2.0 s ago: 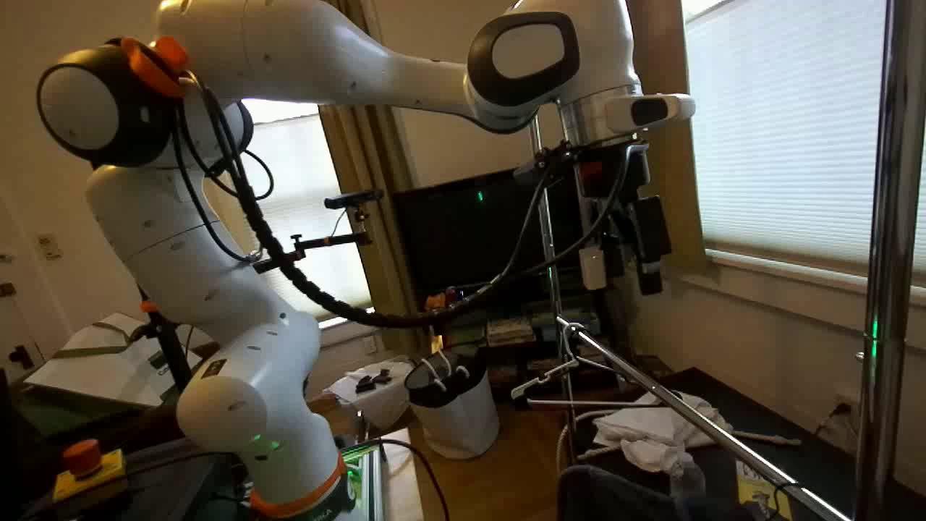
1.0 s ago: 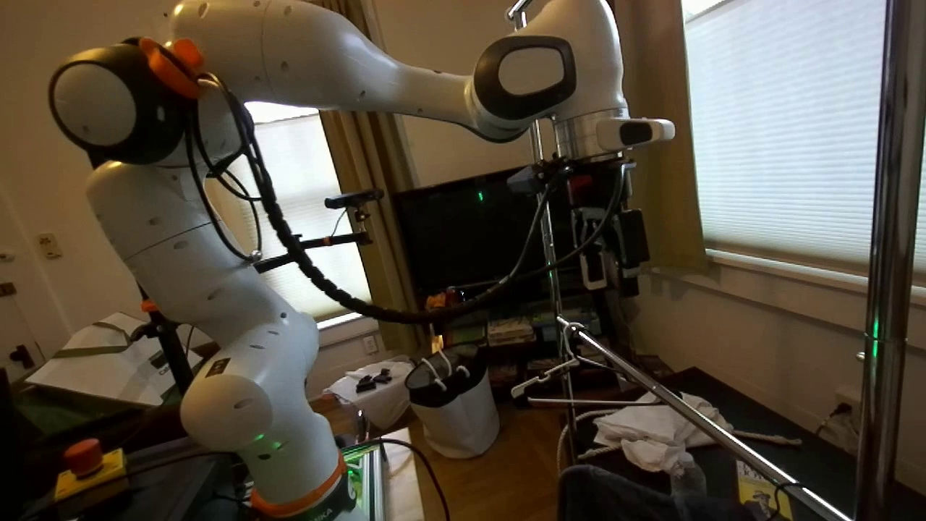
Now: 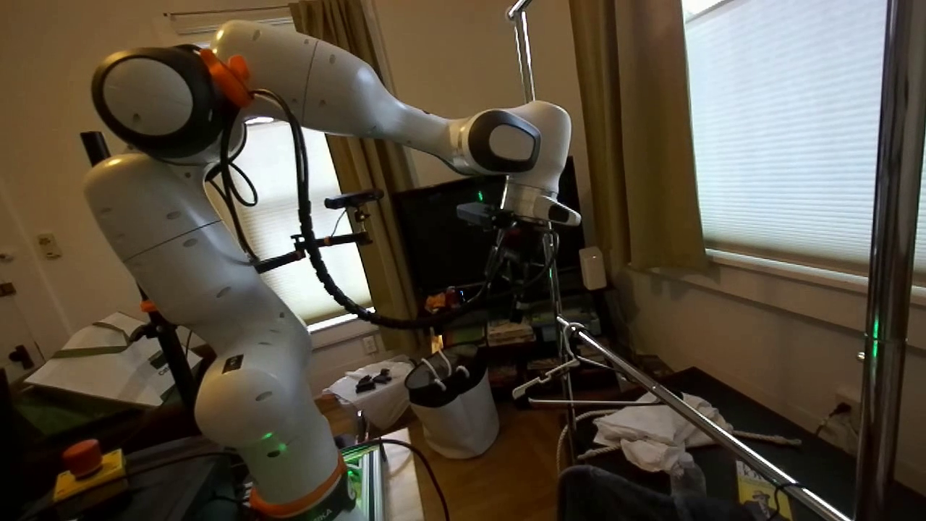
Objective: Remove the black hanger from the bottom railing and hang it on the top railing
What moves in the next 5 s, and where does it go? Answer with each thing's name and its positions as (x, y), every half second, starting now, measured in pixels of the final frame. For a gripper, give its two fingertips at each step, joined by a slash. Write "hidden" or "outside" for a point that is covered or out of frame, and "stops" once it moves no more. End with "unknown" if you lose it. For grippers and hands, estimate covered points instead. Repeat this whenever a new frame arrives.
gripper: (515, 323)/(493, 306) (512, 337)/(501, 320) (499, 373)/(500, 351) (504, 372)/(505, 350) (500, 390)/(501, 368) (496, 407)/(497, 386) (523, 393)/(519, 372) (538, 401)/(532, 381) (547, 409)/(542, 392) (550, 409)/(548, 402) (552, 396)/(552, 396)

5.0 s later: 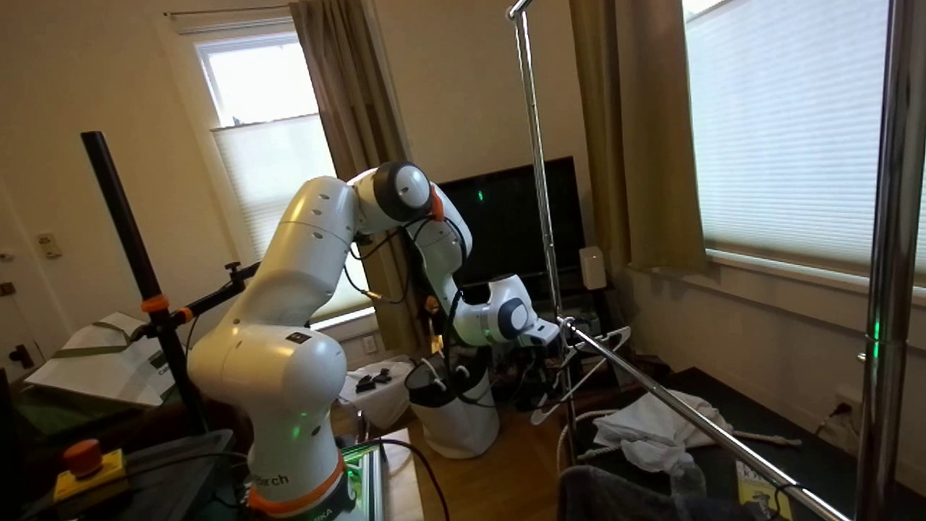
black hanger: (598, 388) (593, 391) (585, 404) (594, 411) (605, 400) (580, 386) (567, 322) (567, 272) (558, 244) (547, 220) (540, 169)
gripper: (552, 396)/(552, 396) (553, 387)/(553, 387) (532, 403)/(532, 403) (542, 393)/(543, 392) (555, 371)/(556, 370) (517, 355)/(518, 354) (494, 322)/(495, 322) (505, 280)/(506, 280) (503, 253)/(503, 253) (500, 243)/(500, 244) (501, 190)/(500, 190)

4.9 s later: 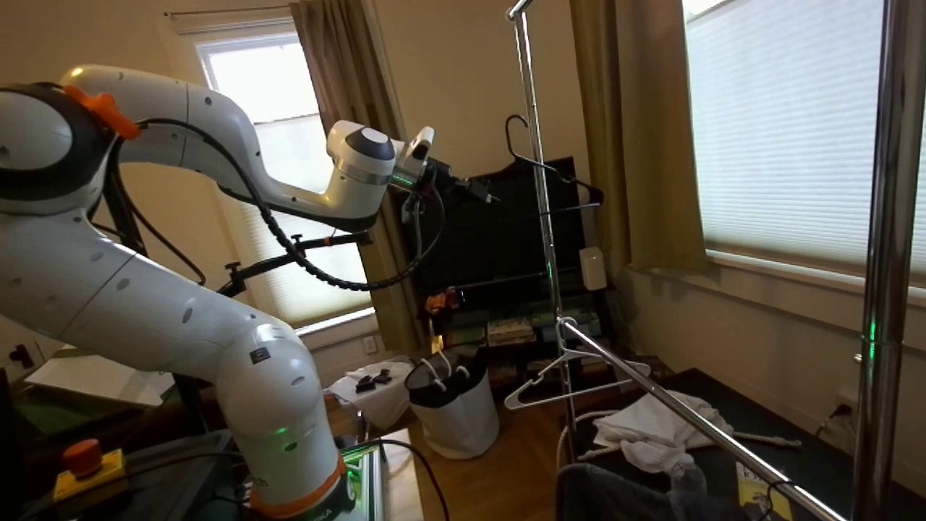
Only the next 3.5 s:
black hanger: (538, 182) (544, 131) (543, 102) (542, 74) (541, 46) (537, 60) (531, 69) (525, 71)
gripper: (499, 204)/(499, 204) (506, 158)/(505, 158) (501, 139)/(500, 139) (487, 79)/(486, 80) (515, 63)/(515, 64) (518, 69)/(512, 74) (502, 32)/(487, 47) (507, 67)/(501, 80)

